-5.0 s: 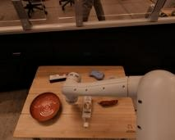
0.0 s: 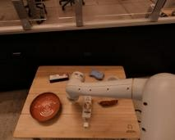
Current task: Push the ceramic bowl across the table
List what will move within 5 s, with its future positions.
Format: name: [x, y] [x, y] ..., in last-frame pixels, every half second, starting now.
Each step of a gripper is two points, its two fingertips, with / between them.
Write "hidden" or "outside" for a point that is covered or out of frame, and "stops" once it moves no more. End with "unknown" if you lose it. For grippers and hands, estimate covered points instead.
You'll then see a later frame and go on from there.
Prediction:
robot's right gripper: [70, 101]/[70, 100] [70, 101]/[70, 100] [70, 101]/[70, 100] [70, 101]/[70, 99] [69, 101]/[70, 99] [70, 100]/[70, 99] [69, 100]/[70, 99] [69, 100]/[70, 99] [69, 101]/[69, 99] [68, 102]/[68, 100] [65, 103]/[66, 102]

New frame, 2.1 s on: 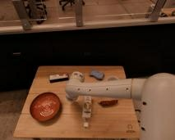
red-brown ceramic bowl: [45, 107] [45, 107] [45, 107] [45, 107] [45, 107] [45, 107] [45, 107] [43, 107] [40, 108] [38, 108] [35, 108]
robot's right gripper: [69, 101]/[70, 99] [70, 100]/[70, 99] [69, 100]/[70, 99] [69, 100]/[69, 99] [69, 101]/[69, 99] [67, 102]/[68, 101] [65, 103]/[65, 102] [60, 105]/[61, 104] [57, 107]/[57, 105] [56, 107]/[56, 106] [54, 108]/[55, 106]

